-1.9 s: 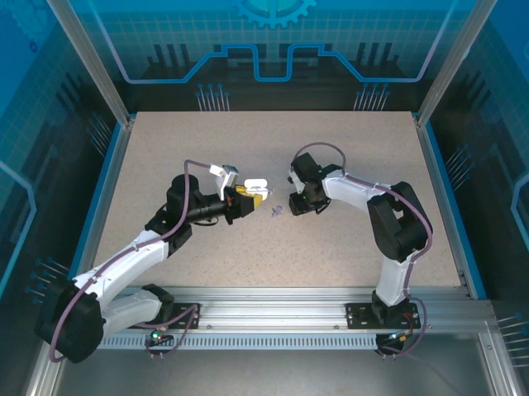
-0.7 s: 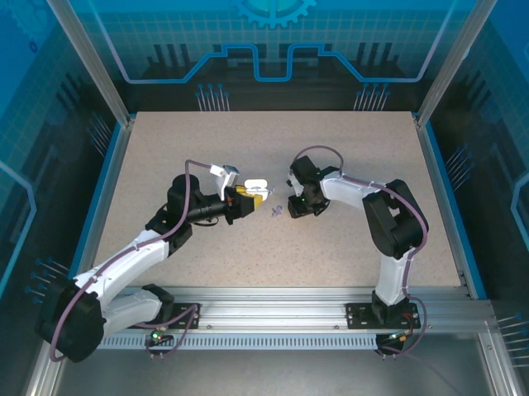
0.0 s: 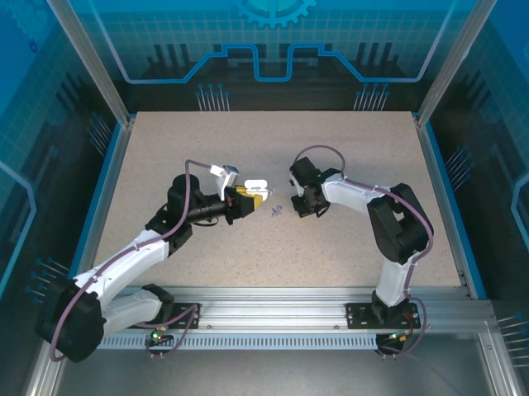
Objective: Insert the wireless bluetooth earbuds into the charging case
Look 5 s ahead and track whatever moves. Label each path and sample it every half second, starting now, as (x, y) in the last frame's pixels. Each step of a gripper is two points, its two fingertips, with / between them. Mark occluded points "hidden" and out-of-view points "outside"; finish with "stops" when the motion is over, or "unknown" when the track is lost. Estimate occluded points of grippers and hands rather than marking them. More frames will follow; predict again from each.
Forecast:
white charging case: (256, 190) (263, 191) (269, 192) (274, 192) hidden hidden hidden hidden hidden (264, 174) (228, 171)
white earbud: hidden hidden hidden hidden hidden hidden hidden hidden hidden (269, 182) (253, 215)
robot's left gripper: (257, 194)/(260, 198) (261, 199)/(264, 201) (271, 199)/(274, 201) (276, 196)/(279, 198) (276, 186)/(279, 190) (276, 183)/(279, 186) (276, 181)/(279, 184) (277, 181)/(279, 184) (277, 180)/(280, 183) (269, 182)/(272, 185) (230, 176)/(234, 177)
robot's right gripper: (302, 210)/(306, 209) (307, 189)/(310, 188) (300, 186)/(304, 185) (294, 174)/(297, 172) (290, 168)/(294, 166) (289, 168)/(293, 166) (287, 170)/(291, 167) (284, 171)/(289, 168) (282, 171)/(290, 167) (303, 180)/(315, 177) (284, 200)/(295, 196)

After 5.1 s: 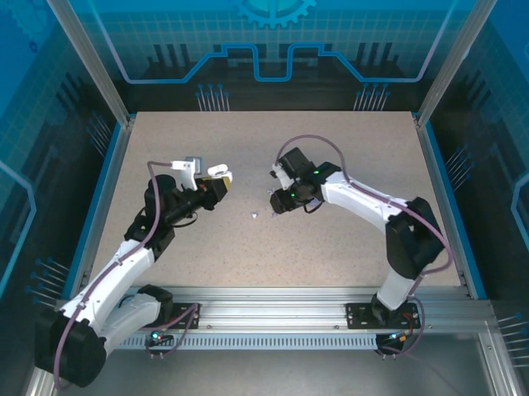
white charging case: (220, 174) (211, 180) stops
robot's left gripper: (223, 179)/(227, 180) (214, 185)/(218, 185) stops
robot's right gripper: (277, 206)/(287, 202) (250, 213)/(259, 206) (248, 224)/(257, 209) (250, 221)/(257, 210) (258, 213)/(262, 208) (255, 215)/(262, 211) (255, 220)/(265, 212) (257, 221)/(264, 214) (252, 215)/(262, 207) (253, 220)/(262, 212) (255, 218)/(261, 213)

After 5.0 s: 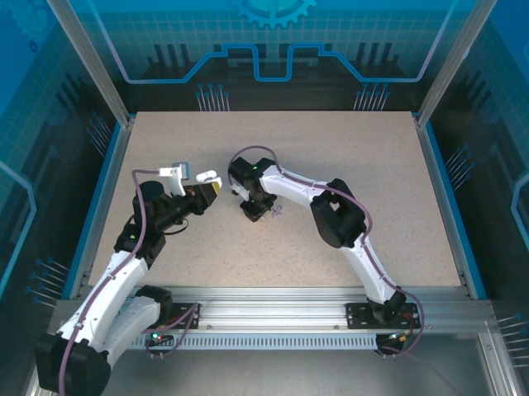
white charging case: (209, 180) (211, 182) (218, 185) (234, 182) (249, 179) (256, 178) (259, 179) (260, 181) stops
robot's left gripper: (212, 185)/(216, 185) (214, 186)/(218, 186) (220, 191)/(224, 191) (235, 189)/(238, 190) (256, 184)/(257, 187) (260, 183)/(260, 187) (263, 184)/(262, 188) (263, 184)/(263, 189) (266, 189)/(265, 194) (267, 189)/(266, 193) (267, 185)/(267, 190)
robot's right gripper: (255, 218)/(261, 213) (260, 210)/(264, 207) (264, 183)/(269, 182) (264, 169)/(269, 167) (258, 172)/(261, 168) (260, 176)/(262, 171) (263, 175)/(265, 170) (265, 178)/(267, 172) (265, 179)/(267, 173) (266, 179)/(268, 174) (269, 179)/(271, 174)

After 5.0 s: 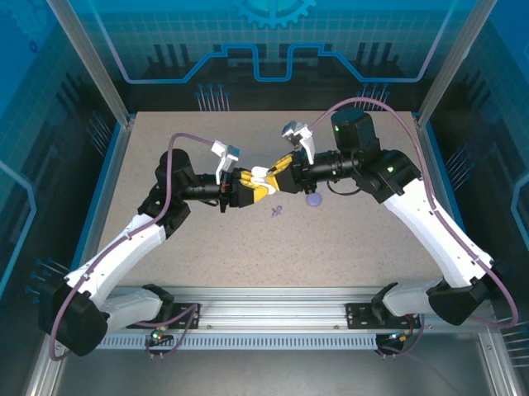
robot's right gripper: (269, 179)/(271, 174) (270, 179)/(272, 173) (270, 179)/(272, 173) (269, 180)/(272, 173) (268, 182)/(273, 172) (267, 182)/(277, 169) (266, 179)/(278, 166) (266, 182)/(279, 168) (265, 181)/(279, 167) (273, 179)/(288, 166) (271, 184)/(284, 171)

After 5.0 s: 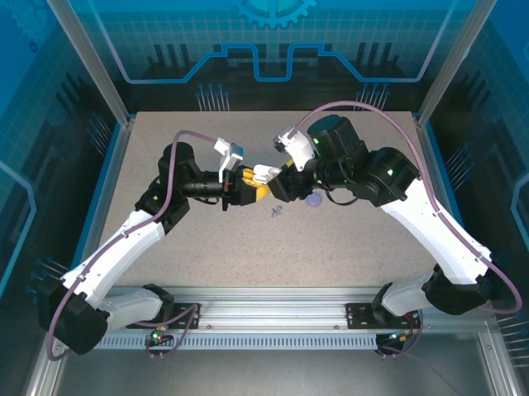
white charging case: (265, 179) (266, 178) (266, 177) (266, 176) (266, 176) (267, 176) (267, 177) (268, 179) (269, 179) (263, 185) (255, 192)
white earbud: (270, 175) (271, 174) (271, 173) hidden (270, 172) (271, 174) (272, 176) (273, 179) (274, 178) (268, 184) (260, 192)
robot's left gripper: (268, 183)/(269, 188) (268, 183)/(269, 188) (269, 181)/(270, 186) (269, 180)/(270, 185) (269, 180)/(270, 185) (269, 180)/(270, 185) (270, 182)/(271, 187) (271, 185)/(271, 190) (272, 185)/(272, 190) (271, 182)/(272, 187) (259, 196)/(260, 200)
robot's right gripper: (271, 184)/(284, 171) (272, 184)/(286, 169) (273, 179)/(283, 169) (266, 178)/(277, 169) (270, 175)/(277, 170) (274, 176)/(280, 171) (276, 178)/(279, 175) (276, 182)/(279, 178) (273, 191)/(283, 176) (296, 169)/(317, 155) (298, 173)/(316, 167)

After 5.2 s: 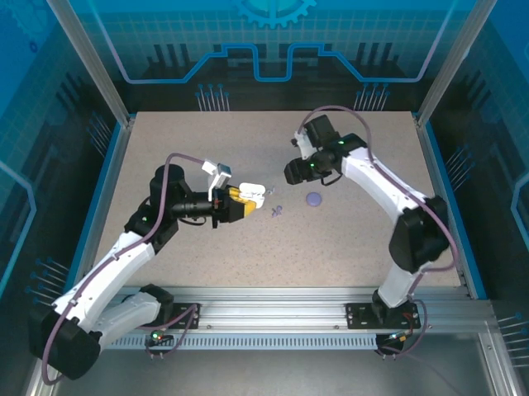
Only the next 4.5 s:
robot's right gripper: (290, 178)/(304, 174) (273, 181)/(276, 180) (268, 187)/(271, 186) (273, 191)/(276, 191) (275, 198)/(278, 197) (271, 194)/(280, 192) (265, 188)/(277, 186) (265, 195)/(277, 192) stops

